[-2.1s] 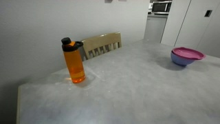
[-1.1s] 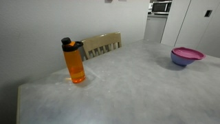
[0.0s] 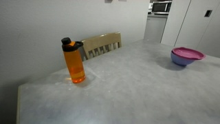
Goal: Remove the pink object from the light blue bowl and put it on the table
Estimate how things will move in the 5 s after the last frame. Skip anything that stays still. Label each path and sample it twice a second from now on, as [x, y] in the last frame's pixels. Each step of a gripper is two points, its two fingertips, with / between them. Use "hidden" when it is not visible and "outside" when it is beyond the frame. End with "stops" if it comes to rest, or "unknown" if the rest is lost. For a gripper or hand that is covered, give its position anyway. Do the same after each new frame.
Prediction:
black robot gripper: outside outside outside outside outside outside outside [214, 33]/[219, 42] [213, 32]/[219, 41] [210, 33]/[216, 42] [204, 41]/[209, 50]

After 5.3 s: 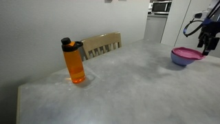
pink plastic lid: [188, 53] [188, 53] [188, 53] [188, 53] [188, 53] [188, 53] [186, 51] [184, 50] [180, 49] [174, 47] [163, 46]
light blue bowl: [183, 58] [183, 58] [183, 58] [183, 58] [183, 57] [183, 57] [181, 56] [179, 55] stops
black robot gripper: [199, 47]/[205, 55] [195, 48]/[199, 56] [191, 50]/[194, 57] [188, 51]/[190, 58] [187, 53]/[189, 60] [187, 55]/[188, 60] [186, 55]/[186, 58] [184, 54]/[184, 56] [181, 51]/[181, 53] [176, 47]/[175, 48] [165, 46]/[165, 48]

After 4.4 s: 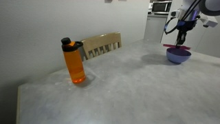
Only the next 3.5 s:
pink plastic lid: [177, 47] [165, 46] [152, 51] [147, 60] [140, 69] [135, 74] stops
black robot gripper: [178, 47]/[177, 48] [167, 47]/[167, 48] [155, 52]/[155, 53] [149, 60]/[148, 62] [136, 73]/[135, 75] [128, 79]/[126, 82] [127, 77]/[122, 81] [128, 74]/[120, 81]

